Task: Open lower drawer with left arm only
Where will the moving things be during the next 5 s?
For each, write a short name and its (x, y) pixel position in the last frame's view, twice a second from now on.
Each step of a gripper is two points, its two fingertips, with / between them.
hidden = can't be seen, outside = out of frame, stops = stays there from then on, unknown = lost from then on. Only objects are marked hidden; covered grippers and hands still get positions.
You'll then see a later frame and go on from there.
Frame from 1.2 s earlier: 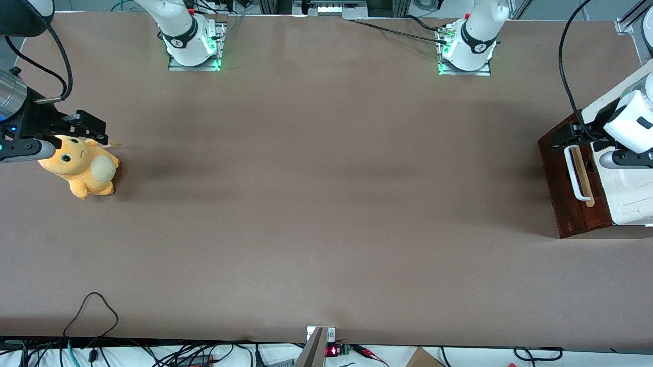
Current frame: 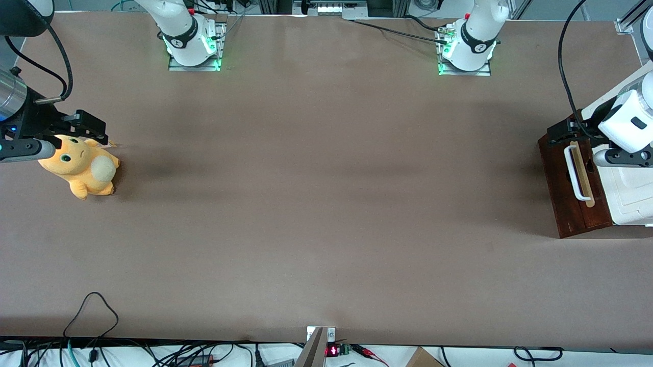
gripper: (549, 143)/(589, 144) (552, 143)/(602, 139) (537, 153)/(571, 140) (536, 157)/(559, 146) (555, 164)/(574, 154) (558, 170)/(577, 161) (570, 175)/(588, 168) (574, 174)/(587, 169) (577, 175)/(587, 171) stops

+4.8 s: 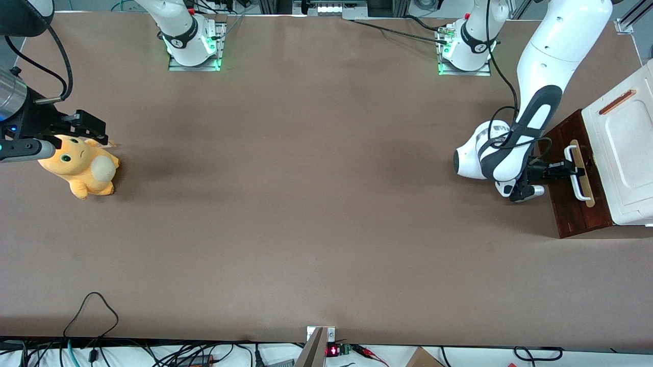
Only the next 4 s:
wooden drawer with white handle: (604, 173) (604, 173) (590, 173) (575, 172) (567, 172) stops
gripper: (580, 174)/(586, 172) (581, 174)/(585, 172) (561, 176)/(565, 174) (542, 174)/(546, 172) (535, 177)/(548, 171) (510, 179)/(539, 167) (503, 163)/(544, 153) (546, 141)/(588, 140) (545, 144)/(587, 145)

